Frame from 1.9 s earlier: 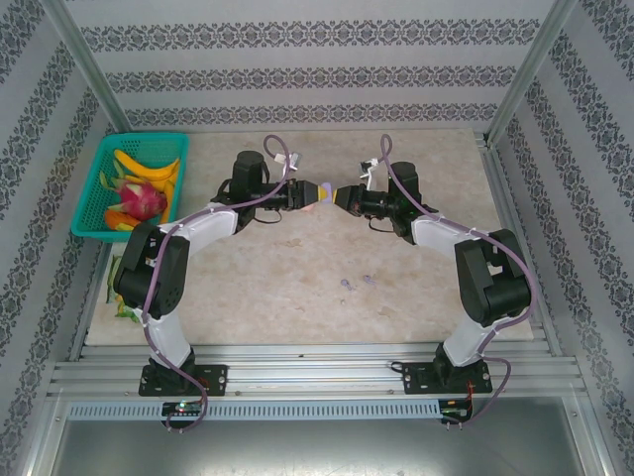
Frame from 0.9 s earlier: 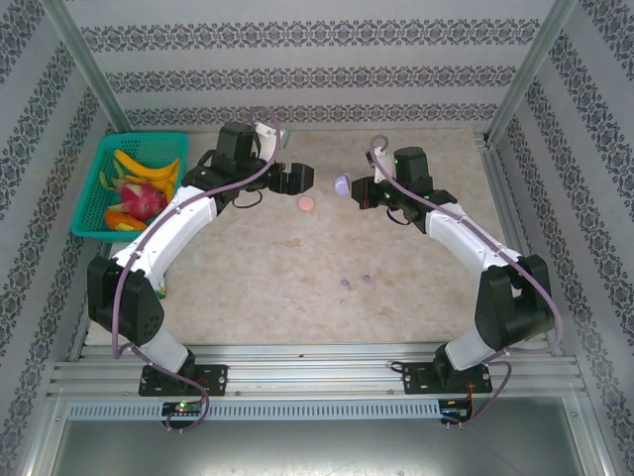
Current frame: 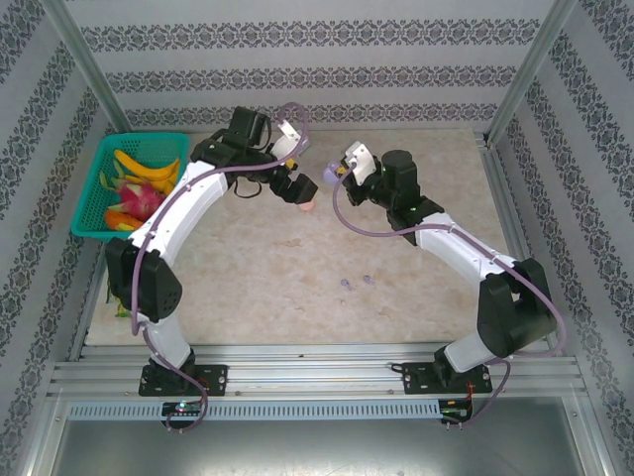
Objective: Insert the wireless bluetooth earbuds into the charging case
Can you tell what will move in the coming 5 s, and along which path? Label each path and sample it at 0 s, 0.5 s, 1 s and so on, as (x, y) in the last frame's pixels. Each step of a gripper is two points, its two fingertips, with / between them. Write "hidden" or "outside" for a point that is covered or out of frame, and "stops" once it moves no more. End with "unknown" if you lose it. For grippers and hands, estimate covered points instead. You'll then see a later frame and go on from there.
purple charging case: (333, 175) (324, 185) (321, 187) (318, 187) (316, 187) (315, 187) (315, 187) (313, 188) (312, 192) (313, 198) (314, 204)
robot's left gripper: (298, 169)/(317, 191) (306, 185)/(319, 201) (309, 193)/(319, 205) (313, 196)/(320, 205) (315, 198)/(320, 204) (317, 199)/(320, 203) (317, 199)/(319, 202) (317, 198)/(320, 202) (310, 195)/(315, 199) (319, 204)/(324, 208) (322, 206)/(327, 212)
robot's right gripper: (340, 169)/(340, 169) (331, 182)/(332, 181) (327, 183)/(328, 183) (323, 186)/(323, 186) (321, 187)/(322, 187) (322, 187)/(322, 187) (322, 187)/(323, 187) (325, 187)/(341, 173) (359, 171)/(389, 164) (376, 180)/(403, 189) (373, 218)/(400, 229)

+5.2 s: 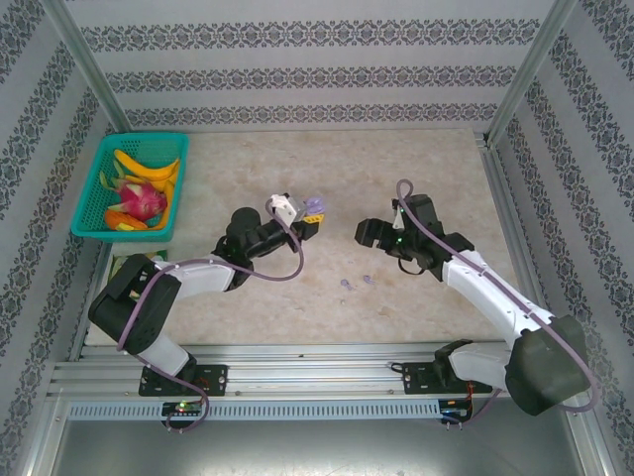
purple charging case: (314, 206) (298, 202) (285, 199) (285, 199) (285, 198) (285, 198) (286, 198) (290, 197) (300, 191) (309, 181) (311, 178)
robot's left gripper: (319, 209)/(323, 216) (301, 204)/(306, 209) (289, 200)/(295, 206) (290, 200)/(295, 206) (290, 200)/(295, 206) (290, 200)/(295, 206) (290, 200)/(295, 205) (293, 199)/(298, 205) (305, 194)/(310, 201) (317, 182)/(321, 189) (319, 182)/(323, 188)
robot's right gripper: (360, 233)/(387, 242) (345, 266)/(370, 270) (335, 277)/(354, 273) (339, 285)/(353, 280) (341, 285)/(352, 281) (341, 286)/(351, 282) (342, 284)/(349, 281) (349, 253)/(357, 252) (345, 191)/(353, 190) (326, 166)/(333, 163) (310, 169)/(317, 166)

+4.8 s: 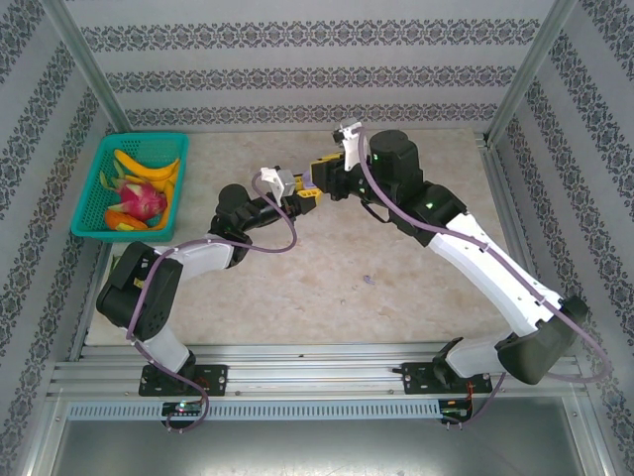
robot's right gripper: (312, 166)/(319, 163) (309, 172)/(316, 169) (307, 180)/(314, 177) (310, 179)/(316, 176) (308, 180)/(314, 177) (306, 185)/(312, 182) (299, 189)/(317, 180) (349, 158)/(369, 159) (367, 252)/(388, 257) (359, 279)/(377, 281) (363, 276)/(374, 276)

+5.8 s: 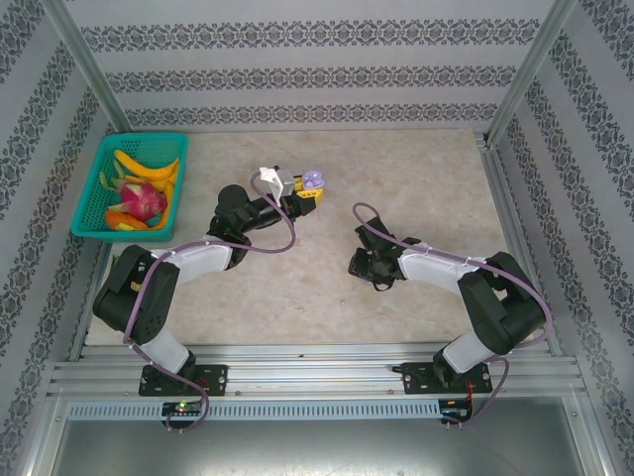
purple charging case: (312, 179) (312, 180) (311, 180) (312, 180) (312, 180) (312, 180) (311, 180) (313, 176) (318, 171) stops
purple earbud: (369, 280) hidden hidden hidden hidden hidden hidden hidden hidden (323, 164) (322, 165)
robot's left gripper: (319, 184)/(322, 190) (319, 184)/(322, 190) (318, 184)/(321, 191) (318, 185)/(322, 191) (318, 185)/(322, 191) (318, 185)/(322, 191) (318, 185)/(321, 191) (319, 181)/(323, 188) (325, 174)/(329, 181) stops
robot's right gripper: (355, 269)/(366, 273) (351, 276)/(369, 275) (357, 281)/(372, 279) (362, 281)/(369, 280) (363, 279)/(368, 280) (363, 262)/(369, 263) (375, 222)/(381, 224) (362, 158)/(367, 159) (343, 140)/(345, 141) (326, 159)/(328, 159) (324, 162)/(326, 163)

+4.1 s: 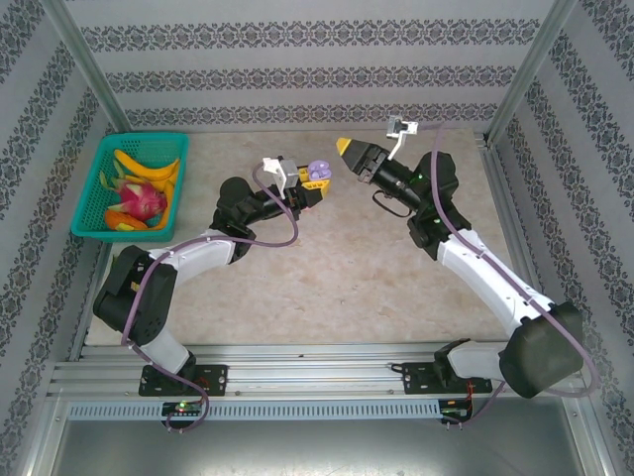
purple charging case: (319, 170) (318, 168) (318, 168) (318, 169) (319, 172) (320, 173) (319, 170) (323, 178) (331, 191) (337, 202) (345, 192)
purple earbud: (314, 175) (314, 173) (314, 173) (315, 174) (315, 177) (316, 178) (315, 175) (318, 182) (326, 194) hidden hidden
purple earbud: hidden (323, 164) (322, 166) (322, 169) hidden hidden hidden (330, 183) (336, 194) hidden hidden
robot's left gripper: (326, 174)/(329, 181) (326, 171)/(330, 178) (326, 171)/(330, 178) (326, 173)/(330, 179) (327, 176)/(330, 183) (327, 178)/(331, 184) (327, 174)/(330, 181) (329, 180)/(332, 188) (338, 198)/(340, 205) (342, 203)/(344, 210) (348, 194)/(351, 200)
robot's right gripper: (338, 142)/(341, 143) (325, 160)/(327, 160) (324, 163)/(326, 163) (323, 166)/(326, 166) (321, 171)/(324, 170) (323, 174)/(330, 173) (323, 173)/(337, 173) (356, 151)/(365, 156) (339, 174)/(344, 177) (335, 189)/(340, 190) (370, 195)/(377, 198)

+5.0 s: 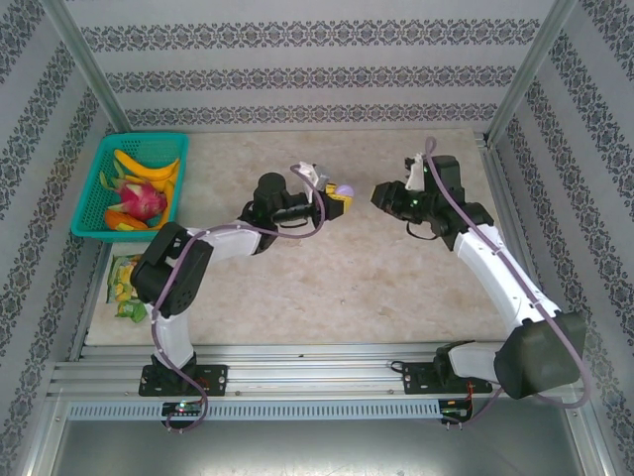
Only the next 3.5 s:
purple charging case: (345, 192) (351, 207) hidden (342, 224) stops
robot's left gripper: (348, 194)/(351, 199) (352, 213)/(356, 213) (345, 231)/(350, 229) (327, 230)/(353, 221) (274, 182)/(307, 185) (198, 215)/(234, 221) (186, 229)/(221, 230) (189, 218)/(223, 220)
robot's right gripper: (371, 196)/(378, 199) (383, 223)/(391, 228) (382, 222)/(393, 229) (384, 217)/(402, 229) (404, 209)/(435, 224) (420, 211)/(455, 219) (412, 221)/(447, 222) (415, 213)/(449, 215)

